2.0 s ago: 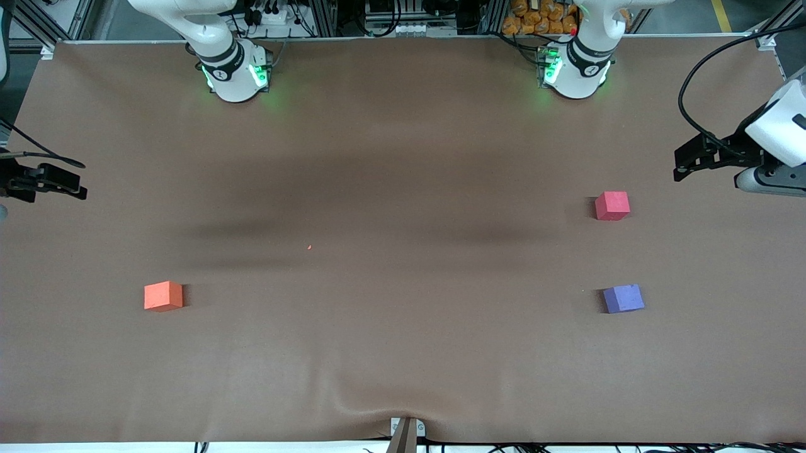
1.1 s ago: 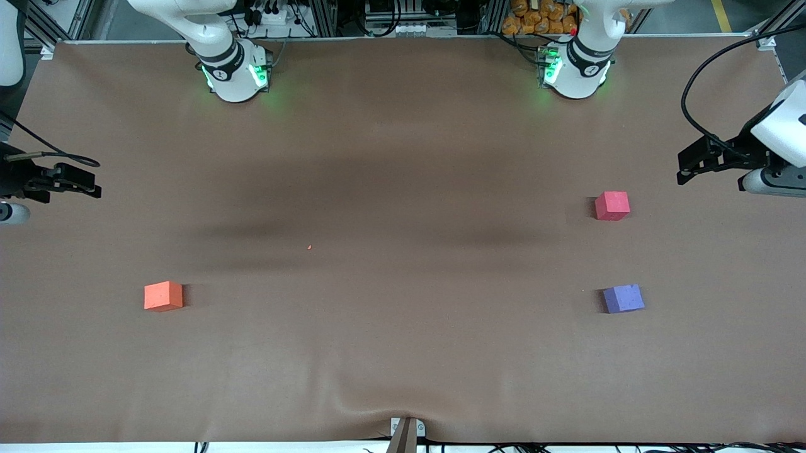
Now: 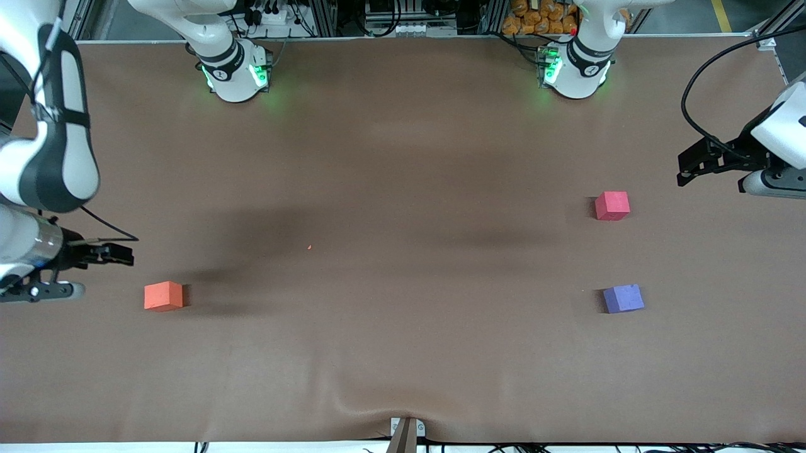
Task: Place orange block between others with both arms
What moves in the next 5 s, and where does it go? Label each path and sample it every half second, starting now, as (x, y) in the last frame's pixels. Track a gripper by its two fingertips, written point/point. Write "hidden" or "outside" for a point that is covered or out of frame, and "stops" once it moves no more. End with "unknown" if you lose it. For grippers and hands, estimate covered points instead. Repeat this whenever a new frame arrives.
orange block: (164, 296) (164, 296) (164, 296) (164, 296) (165, 297) (165, 298) (166, 298) (166, 298) (197, 302) (241, 303) (322, 276)
robot's right gripper: (89, 264)/(131, 261) (107, 295)/(148, 291) (119, 305)/(157, 300) (136, 308)/(173, 302) (141, 309)/(177, 301) (148, 306)/(182, 297) (151, 305)/(182, 297) (158, 305)/(179, 298) (174, 310)/(194, 306) (235, 311)/(255, 311) (316, 283)/(337, 282)

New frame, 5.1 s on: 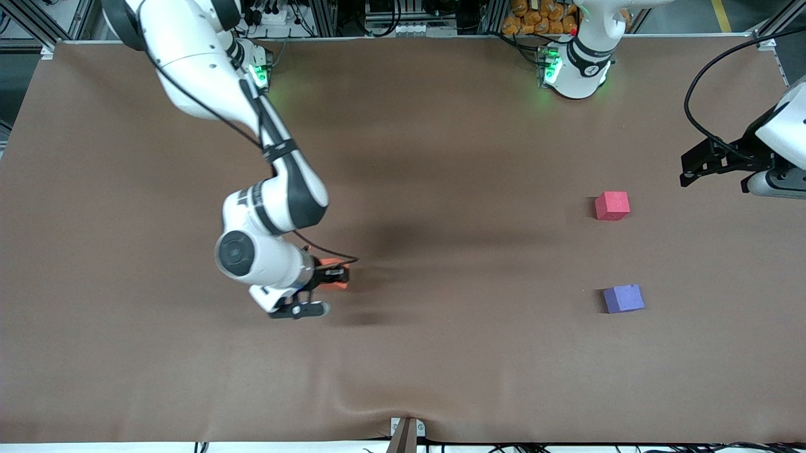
orange block: (331, 273) (383, 265) (397, 260) (401, 258) (401, 257) (400, 257) (369, 255) (345, 254) stops
robot's left gripper: (684, 183)/(741, 187) (685, 183)/(741, 187) (685, 183)/(741, 187) (689, 183)/(745, 187) (690, 184)/(746, 188) (689, 184)/(746, 188) (682, 183)/(739, 188) (665, 188)/(719, 196) (618, 201)/(668, 211) (461, 242)/(502, 245) (368, 257)/(404, 259)
robot's right gripper: (322, 281)/(343, 279) (378, 272)/(399, 268) (390, 267)/(410, 263) (393, 264)/(413, 260) (393, 263)/(413, 259) (382, 264)/(414, 258) (317, 258)/(351, 258) (304, 256)/(340, 255) (209, 272)/(247, 277) (155, 278)/(196, 285) (145, 280)/(187, 287)

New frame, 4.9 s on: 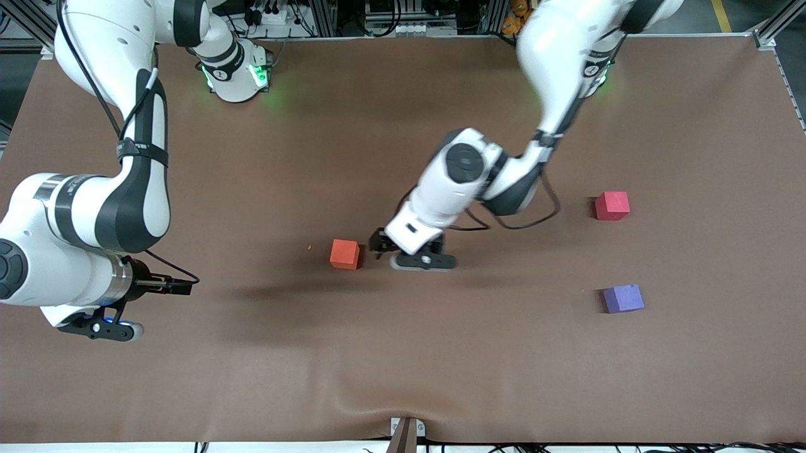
orange block: (345, 254) (345, 254) (345, 254) (345, 254) (352, 261) (425, 285) (504, 287) (575, 271) (616, 244) (626, 246) (622, 259)
robot's left gripper: (376, 255)/(413, 257) (340, 256)/(375, 260) (329, 251)/(363, 258) (329, 246)/(360, 253) (335, 253)/(356, 258) (415, 284)/(437, 282) (488, 282)/(511, 278) (561, 262)/(584, 260) (604, 232)/(625, 230) (613, 240)/(633, 237) (610, 257)/(629, 254)
robot's right gripper: (146, 280)/(187, 287) (119, 280)/(160, 289) (86, 272)/(131, 276) (76, 253)/(119, 259) (63, 230)/(106, 236) (85, 236)/(128, 241) (76, 236)/(121, 241) (90, 226)/(134, 225) (51, 225)/(97, 226) (44, 224)/(91, 225) (41, 223)/(88, 224)

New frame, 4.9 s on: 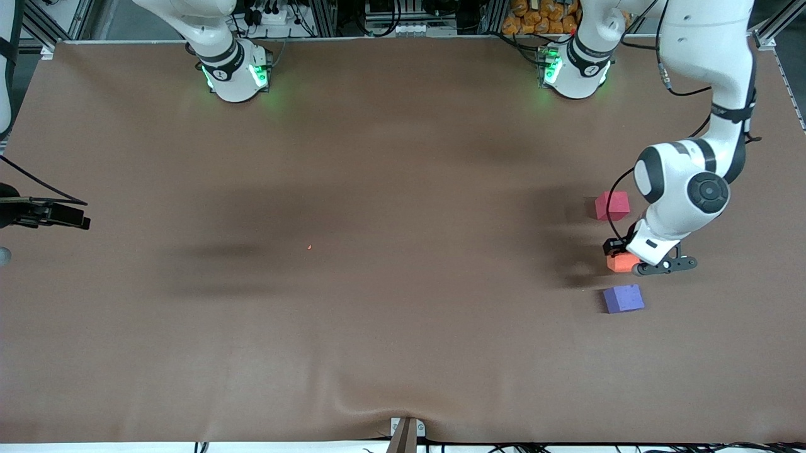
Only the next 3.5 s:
robot's left gripper: (611, 255)/(631, 252) (606, 259)/(625, 258) (607, 259)/(626, 258) (603, 252)/(621, 251) (589, 244)/(619, 242) (612, 239)/(644, 239) (685, 222)/(729, 225) (723, 189)/(775, 194)

